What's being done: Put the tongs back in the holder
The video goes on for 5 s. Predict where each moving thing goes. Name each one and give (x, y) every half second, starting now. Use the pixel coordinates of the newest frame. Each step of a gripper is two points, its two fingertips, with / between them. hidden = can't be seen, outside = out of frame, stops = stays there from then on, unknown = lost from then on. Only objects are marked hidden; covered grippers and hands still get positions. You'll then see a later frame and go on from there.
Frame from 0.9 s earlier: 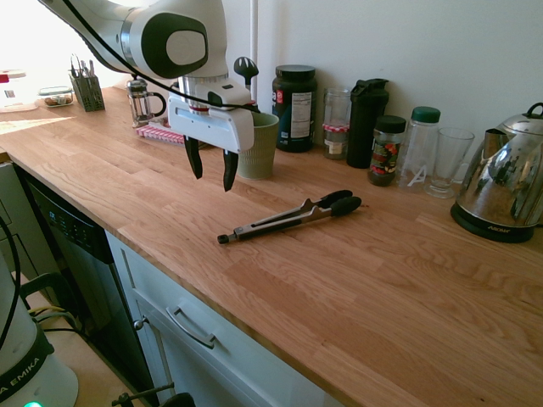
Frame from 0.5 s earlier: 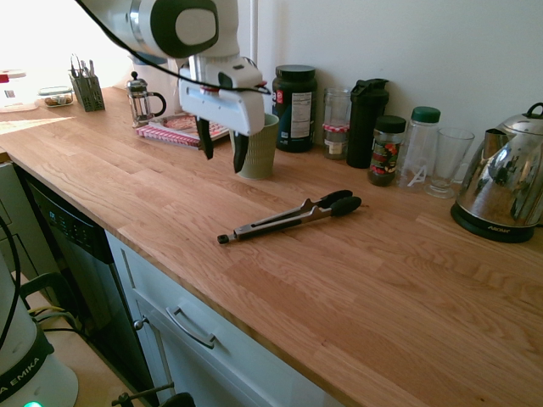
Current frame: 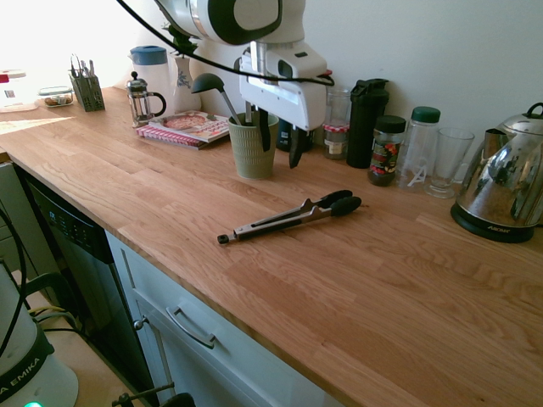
black and silver tongs: (297, 216) (297, 216) (297, 216) (294, 214) (291, 213) (296, 208) (301, 114) (256, 25) (267, 39) (273, 79) (275, 89)
gripper: (293, 162)/(268, 145) (310, 196)/(286, 178) (315, 203)/(291, 185) (310, 205)/(293, 192) (308, 204)/(300, 198) (308, 194)/(308, 194) (307, 104)/(307, 104) outside (260, 13)/(260, 13) (268, 57)/(268, 57) (264, 69)/(264, 69)

